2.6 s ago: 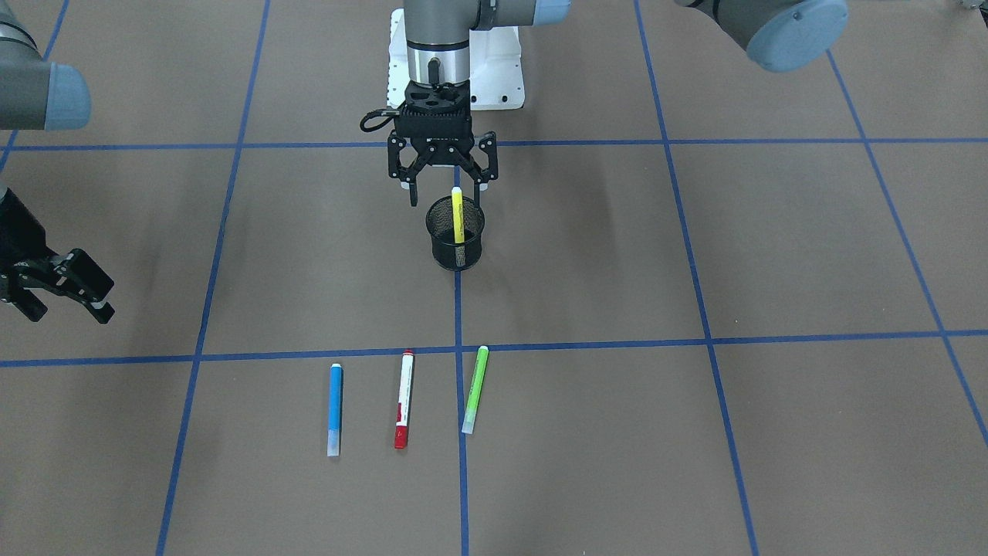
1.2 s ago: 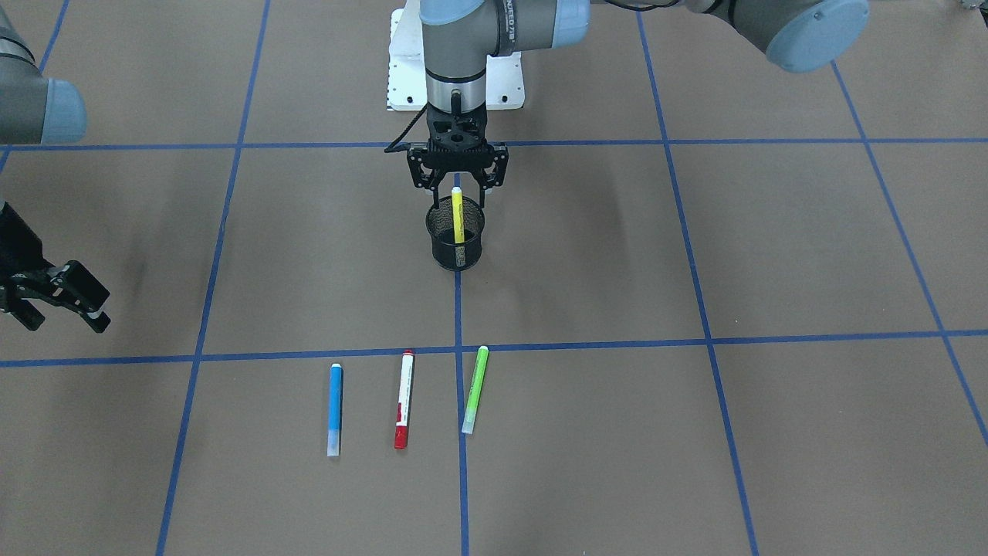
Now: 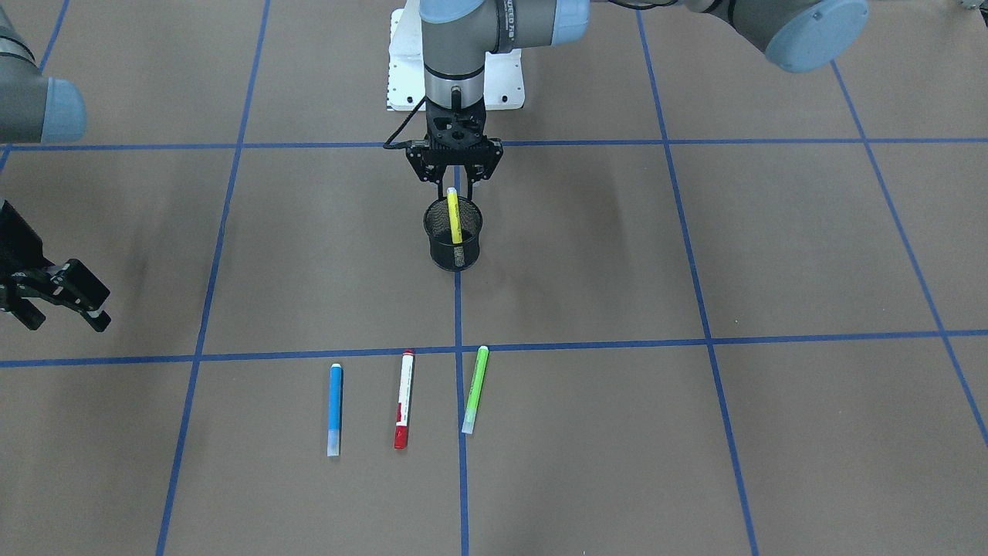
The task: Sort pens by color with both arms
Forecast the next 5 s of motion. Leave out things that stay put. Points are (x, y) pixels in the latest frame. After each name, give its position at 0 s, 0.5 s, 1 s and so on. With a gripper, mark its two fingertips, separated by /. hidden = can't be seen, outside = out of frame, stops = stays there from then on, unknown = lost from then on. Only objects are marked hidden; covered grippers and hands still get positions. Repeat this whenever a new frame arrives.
yellow highlighter pen: (455, 226) (455, 226) (454, 224) (452, 222) (457, 211) (483, 221) (513, 295) (543, 382) stops
robot's left gripper: (468, 196)/(441, 197) (468, 195)/(441, 196) (465, 195)/(441, 196) (457, 196)/(447, 196) (462, 176)/(450, 176) (486, 173)/(473, 174) (513, 276)/(500, 277) (543, 349)/(532, 351) (551, 355)/(540, 357) (545, 352)/(534, 354) (540, 349)/(528, 350)

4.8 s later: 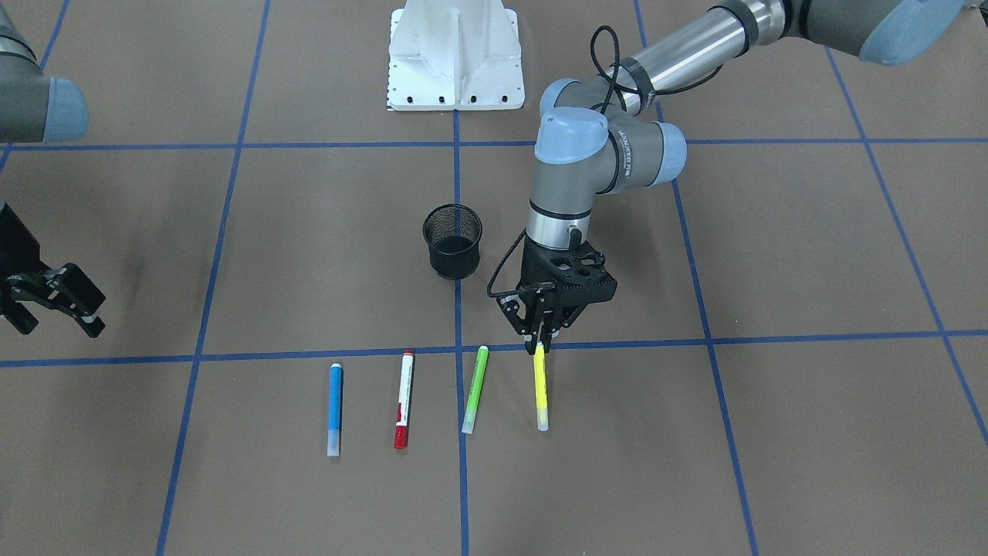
robot's left gripper: (541, 350)/(531, 352) (553, 343)/(514, 348) (575, 324)/(518, 328) (706, 295)/(642, 294) (906, 267)/(839, 258) outside/(955, 219) outside/(978, 203) outside/(969, 191) outside/(966, 188) outside/(959, 178) outside/(958, 175)
robot's right gripper: (96, 333)/(33, 330) (96, 333)/(33, 330) (102, 333)/(38, 331) (75, 337)/(7, 337) outside outside outside outside outside outside outside

